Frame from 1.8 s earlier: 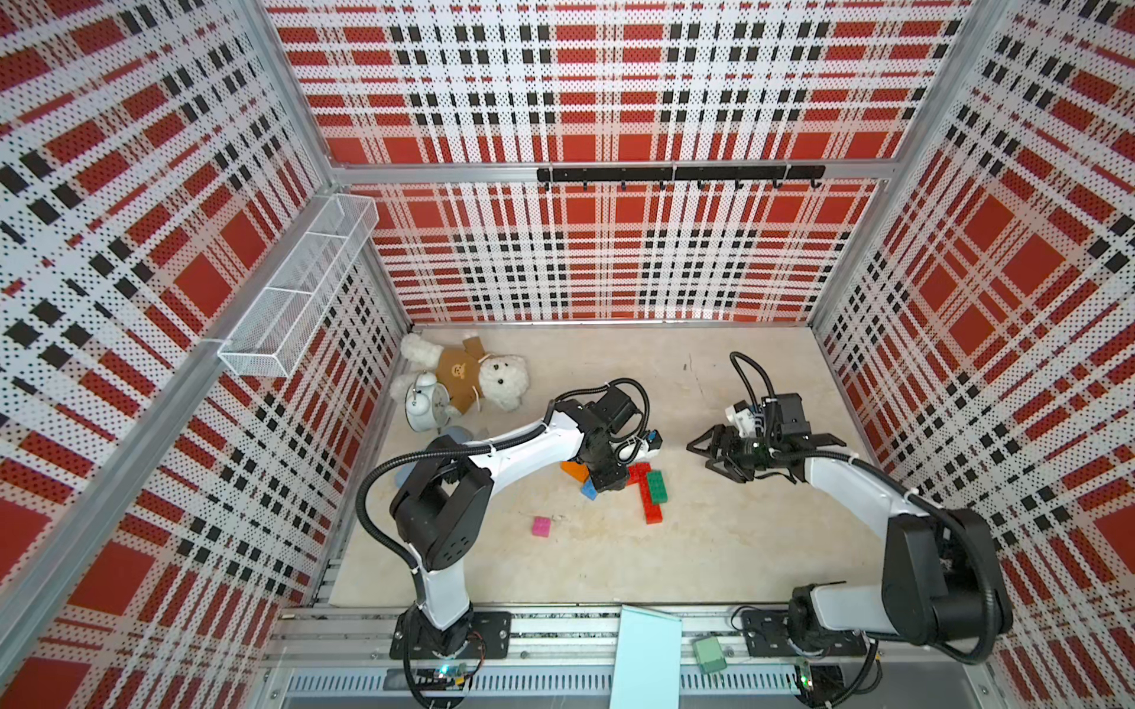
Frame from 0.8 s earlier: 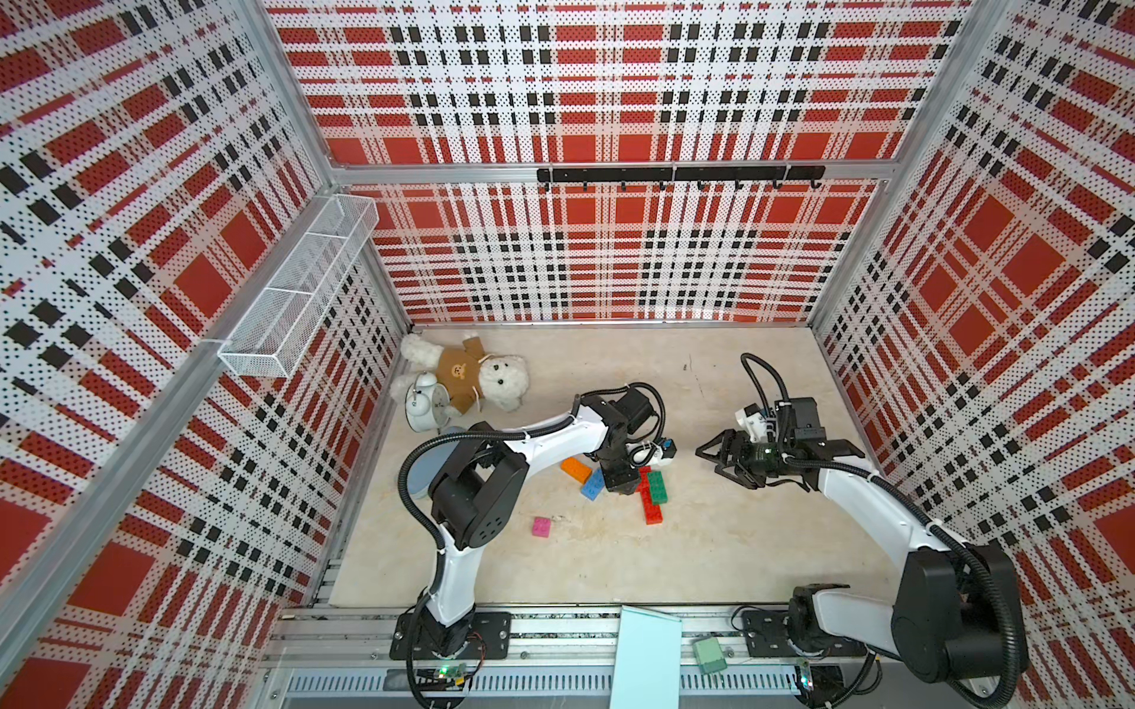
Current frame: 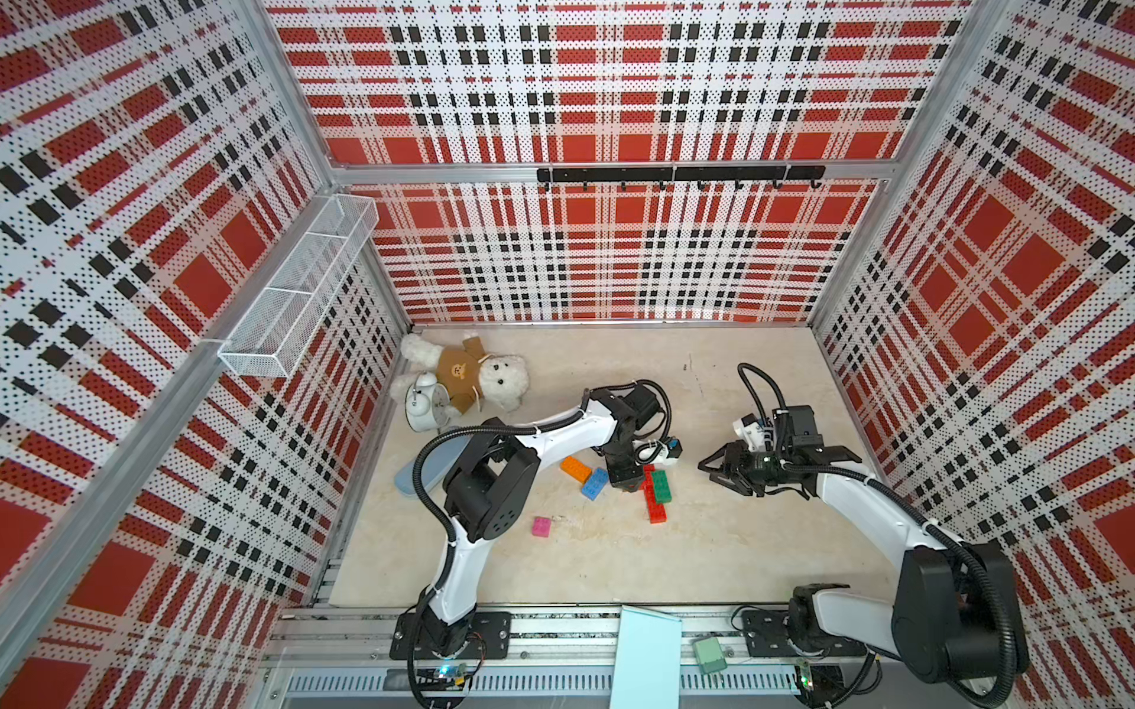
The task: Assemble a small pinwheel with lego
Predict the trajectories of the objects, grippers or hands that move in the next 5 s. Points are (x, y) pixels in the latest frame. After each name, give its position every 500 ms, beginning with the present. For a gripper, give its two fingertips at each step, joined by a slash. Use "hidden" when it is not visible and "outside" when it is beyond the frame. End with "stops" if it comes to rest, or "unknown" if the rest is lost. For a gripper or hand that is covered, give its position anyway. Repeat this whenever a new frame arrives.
robot's left gripper: (632, 478)/(635, 492) (631, 480)/(633, 494) (631, 480)/(634, 494) (631, 480)/(634, 493) (631, 480)/(633, 493) (631, 477)/(633, 490) (629, 475)/(632, 488) (632, 471)/(636, 488) (633, 458)/(640, 479) (603, 432)/(623, 452) (505, 417)/(551, 419)
robot's right gripper: (699, 465)/(710, 476) (694, 473)/(703, 481) (675, 484)/(677, 486) (655, 481)/(656, 482) (644, 479)/(644, 480) (646, 475)/(646, 476) (646, 475)/(646, 475) (651, 477)/(652, 477) (652, 479)/(653, 479) (648, 482)/(657, 486) (613, 506)/(641, 511)

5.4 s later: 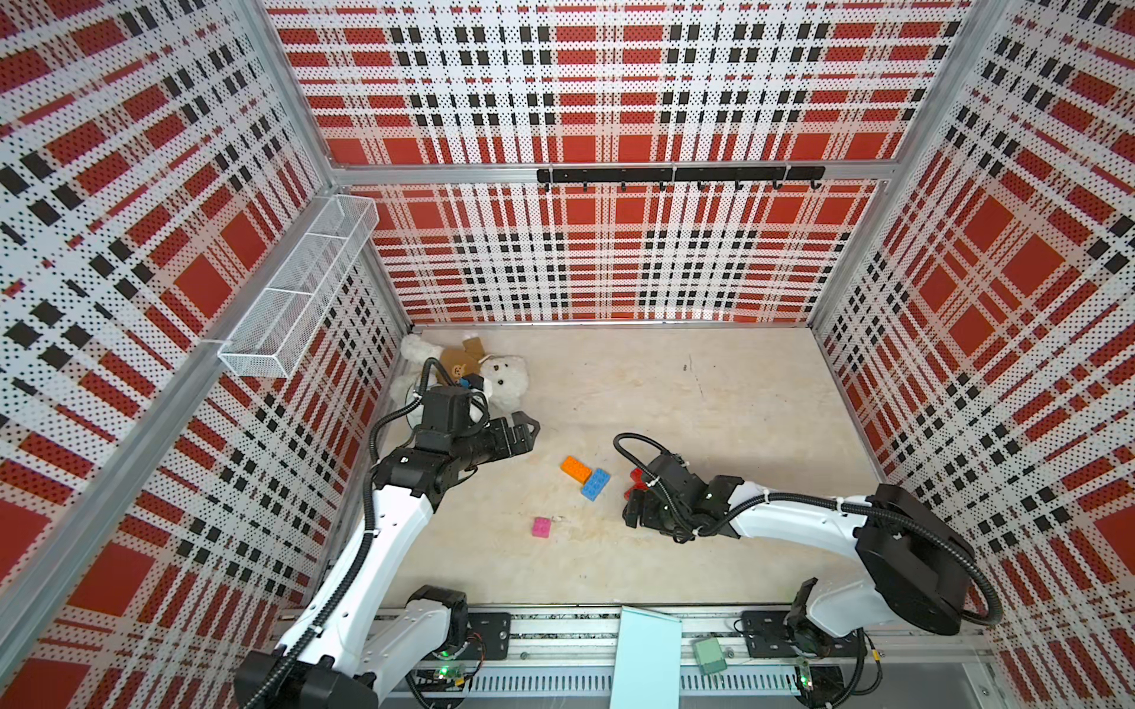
orange lego brick: (575, 468) (575, 468) (575, 468) (575, 468) (575, 468) (575, 470) (575, 470) (574, 471) (580, 459) (607, 432) (618, 449)
robot's left gripper: (499, 437)/(538, 426) (526, 468)/(568, 461) (542, 487)/(579, 480) (563, 469)/(589, 456) (563, 474)/(583, 464) (561, 472)/(580, 461) (561, 472)/(578, 461) (564, 471)/(577, 461) (564, 459)/(577, 451) (604, 424)/(619, 422) (617, 442)/(632, 443)
robot's right gripper: (625, 512)/(664, 522) (640, 474)/(676, 485) (659, 450)/(694, 462) (671, 461)/(700, 468) (673, 470)/(700, 477) (672, 474)/(698, 480) (671, 473)/(693, 479) (670, 474)/(692, 480) (666, 474)/(686, 479) (652, 469)/(663, 473) (632, 473)/(636, 474)

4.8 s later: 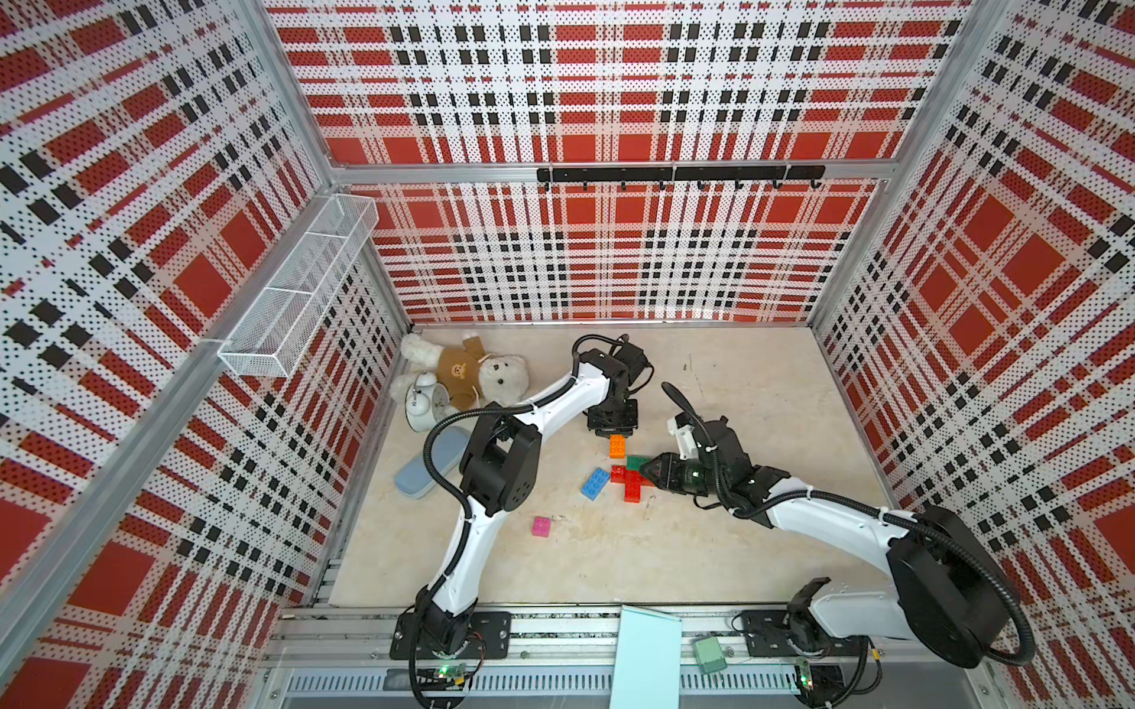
robot's right gripper: (639, 470)/(647, 472) (630, 468)/(633, 469) (628, 469)/(632, 470) (621, 466)/(623, 467) stops

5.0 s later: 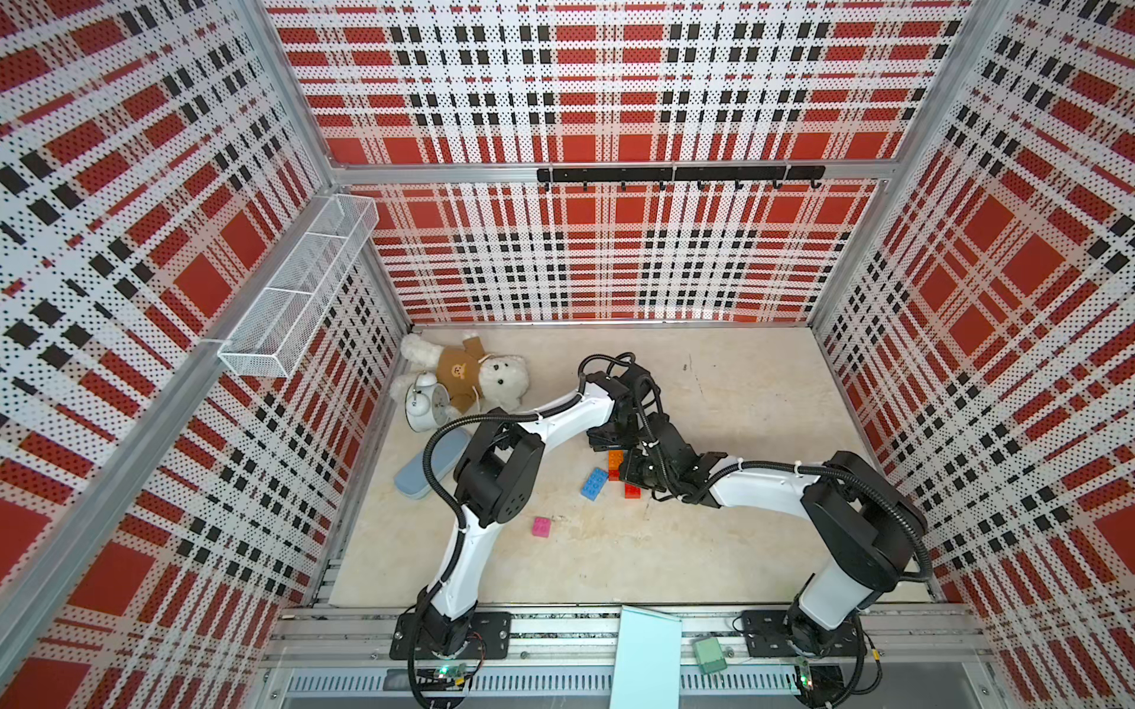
blue lego brick: (594, 484) (594, 484) (594, 484) (594, 484) hidden hidden (596, 482) (603, 486) (623, 495) (612, 488) (602, 492)
robot's left gripper: (607, 448)/(627, 447) (599, 446)/(630, 443) (562, 434)/(607, 429) (567, 485)/(600, 495) (583, 479)/(608, 494) (577, 491)/(599, 504) (583, 489)/(599, 498) (583, 492)/(596, 500) (614, 496)/(624, 509) (596, 486)/(607, 497) (585, 501)/(597, 510)
robot's right gripper: (620, 467)/(621, 468) (621, 471)/(623, 472) (622, 456)/(633, 459) (650, 445)/(677, 453) (646, 447)/(674, 456) (649, 447)/(676, 457) (649, 446)/(675, 457) (651, 447)/(675, 457) (652, 454)/(676, 463) stops

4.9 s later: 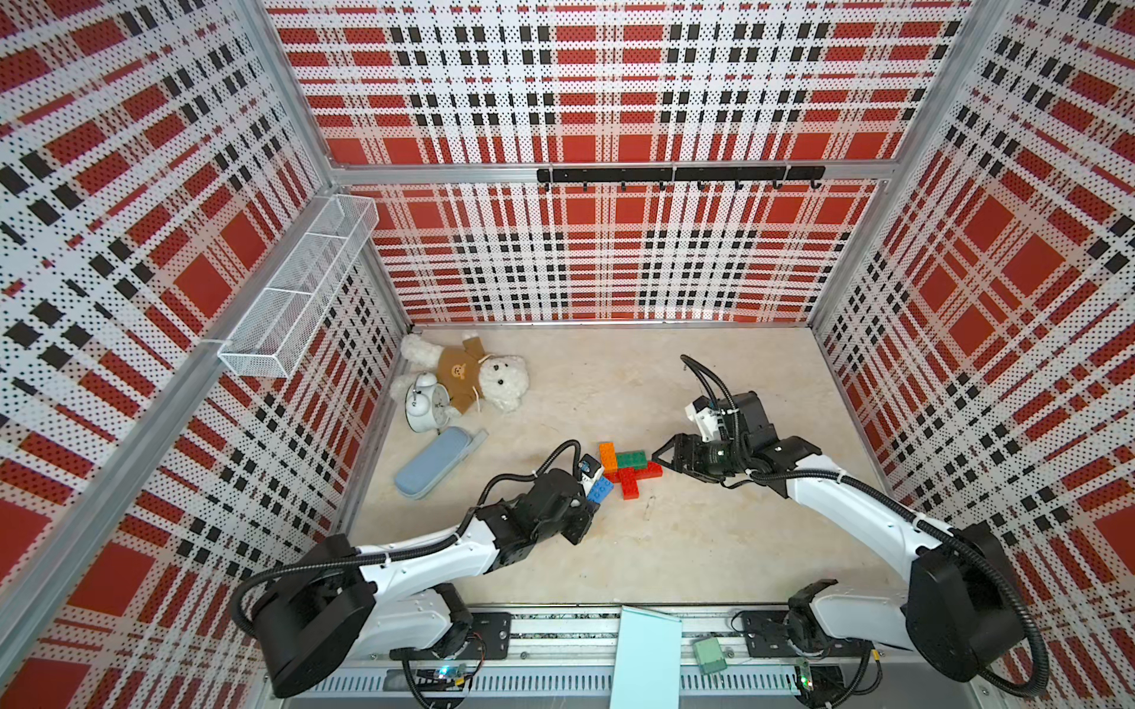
blue lego brick: (599, 491) (610, 495) (633, 496) (618, 493) (617, 489) (619, 484) stops
robot's left gripper: (585, 496)/(597, 506) (594, 499)/(606, 510) (619, 498)/(631, 510) (603, 496)/(614, 508) (602, 490)/(613, 502) (604, 485)/(614, 497) stops
robot's right gripper: (653, 457)/(676, 465) (654, 456)/(677, 464) (660, 456)/(682, 464) (655, 462)/(663, 465) (651, 458)/(656, 460) (650, 459)/(655, 461) (636, 466)/(640, 468) (625, 472)/(628, 474) stops

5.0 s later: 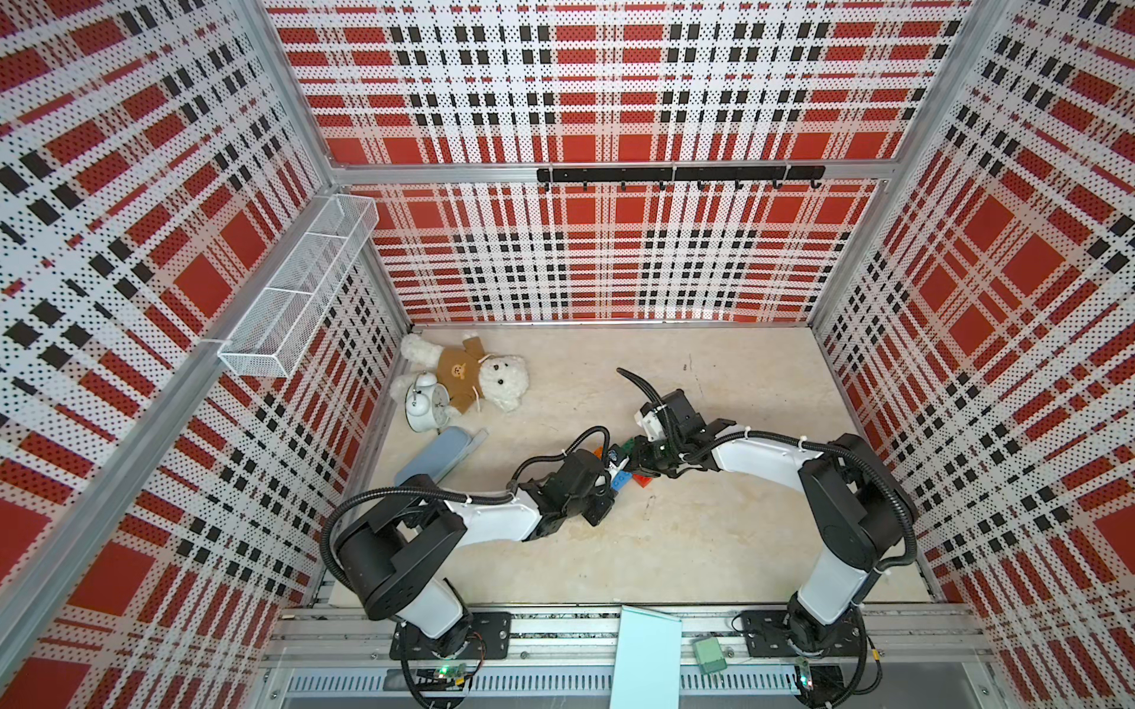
robot's left gripper: (604, 482)/(615, 493) (605, 481)/(617, 493) (609, 467)/(625, 482) (587, 446)/(609, 459) (559, 446)/(582, 453) (555, 448)/(578, 454) (555, 449)/(579, 455) (508, 462)/(551, 458) (500, 534)/(543, 517) (531, 517)/(563, 514) (533, 518)/(558, 516)
robot's right gripper: (623, 469)/(625, 469) (625, 471)/(627, 471) (625, 471)/(627, 471) (626, 471)/(628, 471) (622, 468)/(625, 468) (621, 469)/(625, 469) (620, 469)/(624, 469) (596, 453)/(615, 450) (567, 485)/(597, 471) (614, 458)/(652, 451) (626, 448)/(665, 445)

